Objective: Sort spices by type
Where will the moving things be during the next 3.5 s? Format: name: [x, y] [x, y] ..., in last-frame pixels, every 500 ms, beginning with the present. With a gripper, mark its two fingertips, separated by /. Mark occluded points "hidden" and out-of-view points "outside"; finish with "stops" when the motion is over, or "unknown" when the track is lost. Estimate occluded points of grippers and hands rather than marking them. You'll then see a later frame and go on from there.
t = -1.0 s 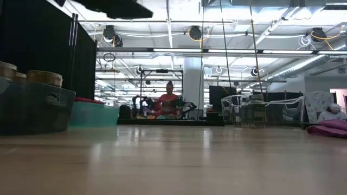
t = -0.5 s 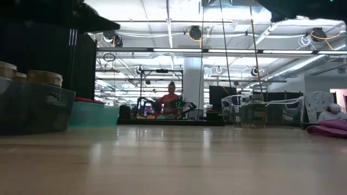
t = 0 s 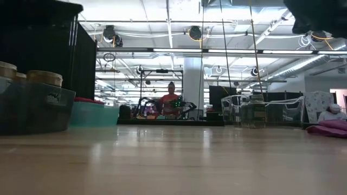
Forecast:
robot's left gripper: [81, 7]/[81, 7] [93, 58]/[93, 58] stops
robot's right gripper: outside [282, 13]/[282, 13] [271, 39]/[271, 39] stops

